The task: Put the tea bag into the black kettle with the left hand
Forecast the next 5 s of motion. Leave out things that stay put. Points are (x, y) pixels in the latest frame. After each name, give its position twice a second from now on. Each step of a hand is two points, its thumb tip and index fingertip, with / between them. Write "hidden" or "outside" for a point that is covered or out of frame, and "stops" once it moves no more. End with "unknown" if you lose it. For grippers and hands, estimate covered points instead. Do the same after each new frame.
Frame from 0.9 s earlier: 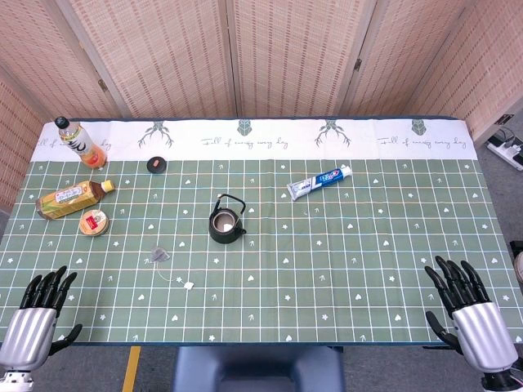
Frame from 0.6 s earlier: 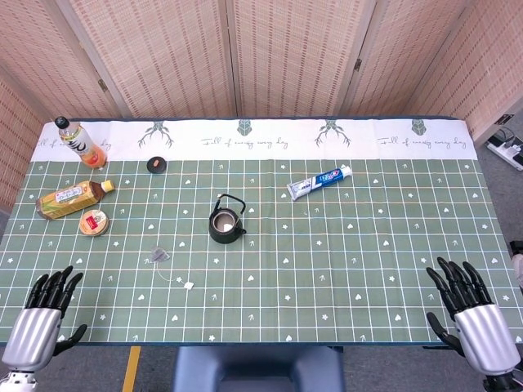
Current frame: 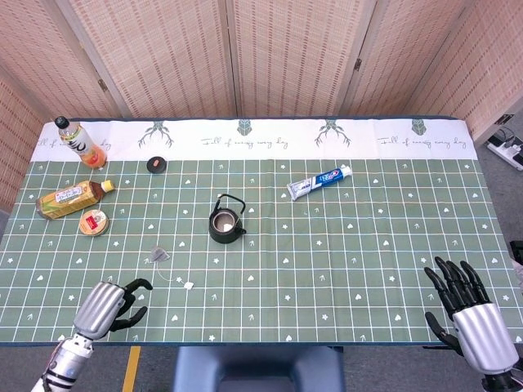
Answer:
tea bag: (159, 256) (159, 256) (159, 256) (159, 256) (159, 256) (159, 256) (159, 256) hidden (191, 261) hidden hidden
left hand: (145, 309)/(151, 288) (179, 299)/(185, 279) (195, 296)/(202, 278) (191, 293)/(196, 279) (190, 289)/(192, 280) (187, 287)/(188, 282) (181, 287)/(181, 283) (180, 276)/(182, 270) (181, 238)/(185, 232) (194, 213)/(196, 207) (205, 212)/(208, 206)
right hand: (427, 314)/(425, 268) (430, 316)/(430, 271) (434, 325)/(435, 282) (434, 328)/(433, 285) (434, 328)/(433, 286) (432, 329)/(431, 287) (431, 328)/(430, 286) (433, 329)/(432, 287) (442, 330)/(446, 287) (450, 332)/(457, 289) (454, 332)/(464, 288)

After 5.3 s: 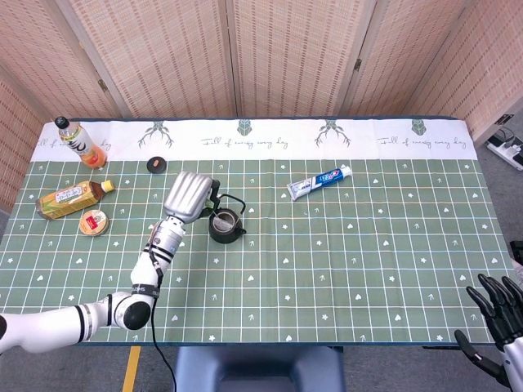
left hand: (212, 211)/(215, 206) (208, 238)/(210, 233) (208, 266)/(209, 261) (212, 273)/(212, 255) (207, 275)/(212, 234) (201, 275)/(210, 228) (202, 265)/(216, 224) (206, 265)/(221, 225) (210, 265)/(224, 226) (195, 255)/(207, 212) (106, 285)/(99, 234)
right hand: (457, 332)/(467, 287) (454, 332)/(464, 290) (448, 333)/(454, 290) (447, 333)/(453, 290) (444, 332)/(449, 290) (441, 332)/(445, 290) (444, 333)/(448, 291) (447, 334)/(452, 292) (448, 334)/(454, 291) (445, 333)/(448, 291) (437, 323)/(437, 279)

